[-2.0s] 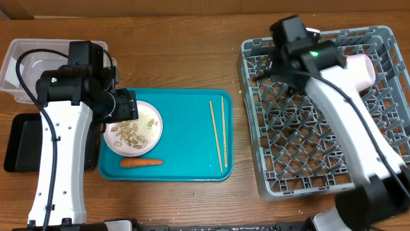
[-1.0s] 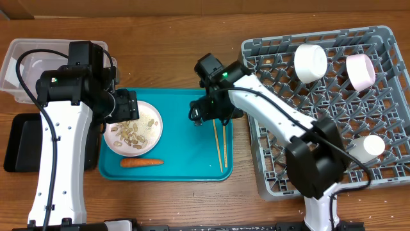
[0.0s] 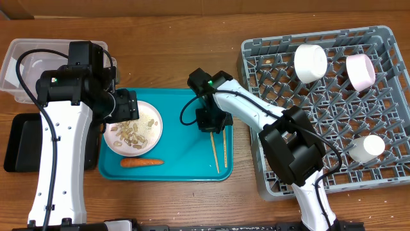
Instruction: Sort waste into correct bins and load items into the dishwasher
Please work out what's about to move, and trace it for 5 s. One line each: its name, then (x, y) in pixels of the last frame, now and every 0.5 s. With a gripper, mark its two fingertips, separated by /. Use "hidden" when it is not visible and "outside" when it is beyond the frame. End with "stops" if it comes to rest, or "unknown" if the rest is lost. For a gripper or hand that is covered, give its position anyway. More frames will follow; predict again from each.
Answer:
wooden chopstick: (213, 137) (214, 137) (263, 115) (267, 128) (269, 135) stops
wooden chopstick: (224, 132) (224, 132) (224, 132) (224, 132) (224, 132) (224, 132) (224, 132) (224, 132) (244, 123) (264, 114) (273, 110)
robot's right gripper: (211, 132)/(213, 131) (214, 129)/(214, 129) (264, 103)/(264, 103) (268, 119)/(269, 119) (262, 119)/(270, 117) (229, 101)/(244, 98) (214, 127)/(227, 124) (218, 138)/(228, 136) (224, 138)/(224, 138) (246, 105)/(246, 105) (272, 119)/(272, 119)

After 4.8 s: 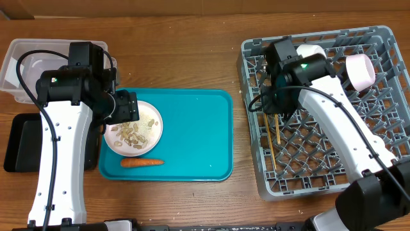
wooden chopstick: (275, 109) (270, 112) (264, 115) (259, 117) stops
robot's left gripper: (110, 119)/(137, 114) (110, 119)/(137, 114) (110, 119)/(138, 114) (110, 124)/(139, 117) (137, 119)/(164, 116) (155, 122)/(178, 120) (162, 129)/(183, 126) (162, 131)/(182, 128) (161, 132)/(178, 130) (164, 132)/(171, 131) (161, 130)/(161, 130)
robot's right gripper: (275, 110)/(275, 110) (268, 123)/(272, 122) (262, 116)/(275, 114) (242, 113)/(261, 109) (246, 119)/(277, 113) (274, 108)/(306, 109) (274, 108)/(306, 109) (274, 108)/(306, 109) (274, 109)/(306, 109) (274, 112)/(307, 113) (275, 113)/(307, 114)

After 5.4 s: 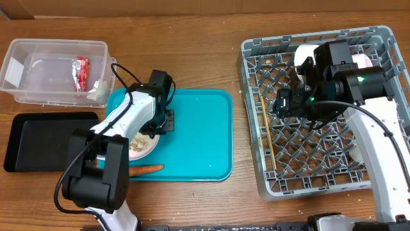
pale pink plate: (131, 132) (126, 130) (122, 127) (116, 124) (100, 124) (88, 125) (76, 127) (68, 117) (62, 113) (94, 109) (149, 103)
rice and peanut scraps: (131, 135) (127, 133) (123, 131) (116, 128) (101, 128) (87, 134) (74, 139) stops
robot's left gripper: (159, 132)/(159, 132) (155, 127)/(155, 127) (150, 125)/(150, 125) (147, 119)/(147, 119) (127, 115)/(127, 115) (105, 113)/(106, 113) (88, 109)/(88, 109) (65, 100)/(65, 100) (51, 99)/(51, 99) (68, 98)/(68, 98) (156, 92)/(156, 92)

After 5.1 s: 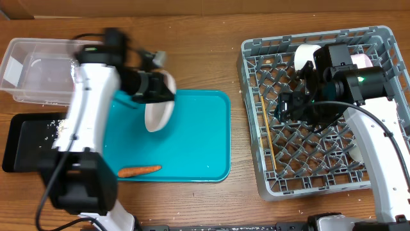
pale pink plate: (160, 101) (170, 110) (180, 119) (182, 121) (182, 121) (180, 126) (210, 94) (293, 55) (303, 65) (291, 76) (286, 85)
robot's left gripper: (172, 97)/(172, 97) (205, 120)/(207, 120) (172, 107)/(186, 107) (89, 111)/(115, 98) (86, 112)/(112, 98) stops
robot's right gripper: (276, 118)/(308, 119) (276, 118)/(308, 119) (274, 112)/(307, 113) (215, 100)/(243, 93) (199, 119)/(221, 117) (209, 127)/(209, 127) (233, 110)/(233, 110) (339, 70)/(339, 70) (329, 91)/(329, 91) (317, 97)/(317, 97) (305, 102)/(305, 103)

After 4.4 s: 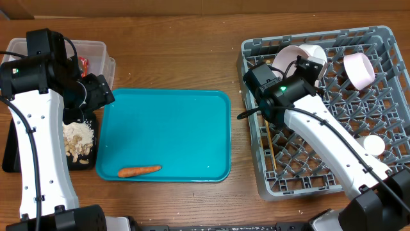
pale pink plate: (292, 74) (287, 84) (288, 90) (290, 95) (285, 97) (267, 100) stops
robot's left gripper: (87, 113)/(113, 99) (87, 113)/(113, 99) (87, 113)/(113, 99) (87, 113)/(113, 99) (87, 113)/(113, 99) (87, 113)/(113, 100) (93, 118)/(120, 104) (124, 151)/(152, 133) (125, 178)/(148, 153) (130, 175)/(150, 150) (130, 179)/(150, 154)
robot's right gripper: (318, 95)/(318, 95) (310, 103)/(311, 103) (257, 114)/(279, 117) (286, 99)/(295, 102) (323, 99)/(323, 99) (291, 100)/(291, 100) (302, 89)/(330, 95) (313, 91)/(348, 100) (322, 91)/(357, 104) (320, 95)/(354, 108) (319, 96)/(354, 109)

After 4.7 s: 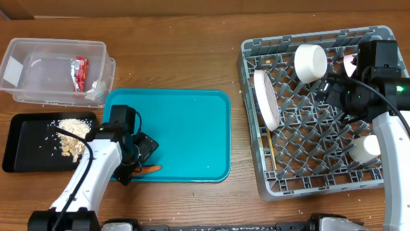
orange carrot: (139, 171) (140, 169) (142, 168) (143, 166) (143, 161) (143, 157) (109, 136) (62, 148) (59, 148) (66, 154) (62, 160)
robot's left gripper: (131, 176)/(151, 152) (129, 177)/(149, 153) (127, 176)/(147, 152) (129, 175)/(147, 153) (133, 163)/(141, 154) (135, 151)/(139, 148) (97, 132)/(101, 128) (46, 149)/(47, 144) (44, 150)/(46, 145) (55, 157)/(57, 150) (48, 156)/(56, 136)

